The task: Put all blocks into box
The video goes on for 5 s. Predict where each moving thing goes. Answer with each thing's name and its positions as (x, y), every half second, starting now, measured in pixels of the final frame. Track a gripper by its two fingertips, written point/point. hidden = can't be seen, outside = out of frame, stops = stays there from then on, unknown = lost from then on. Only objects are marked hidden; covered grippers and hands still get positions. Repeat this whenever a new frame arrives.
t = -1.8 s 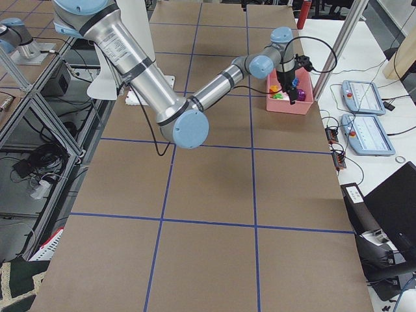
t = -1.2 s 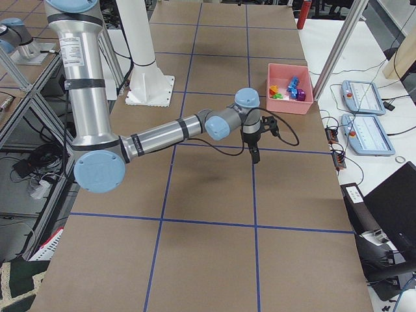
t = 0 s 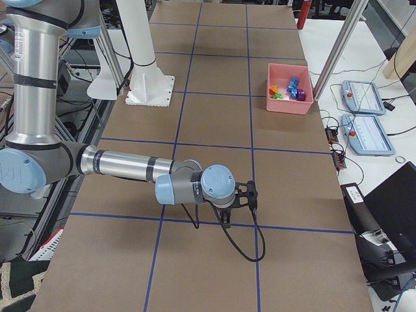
robot's right gripper: (226, 196)/(227, 220) (218, 190)/(219, 214) (208, 200)/(210, 225) (212, 199)/(214, 222) (214, 199)/(216, 222) stops

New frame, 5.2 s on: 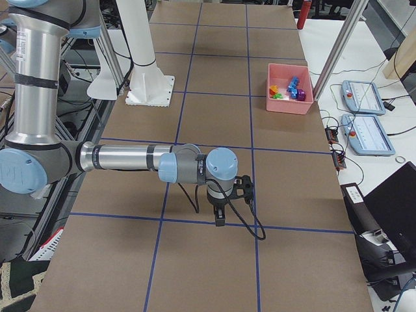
robot's right gripper: (216, 198)/(219, 221) (219, 198)/(217, 221) (221, 197)/(216, 220) (222, 196)/(218, 219) (223, 195)/(219, 218) (225, 194)/(222, 217) (227, 193)/(224, 215) (231, 190)/(229, 213) (233, 188)/(231, 211) stops

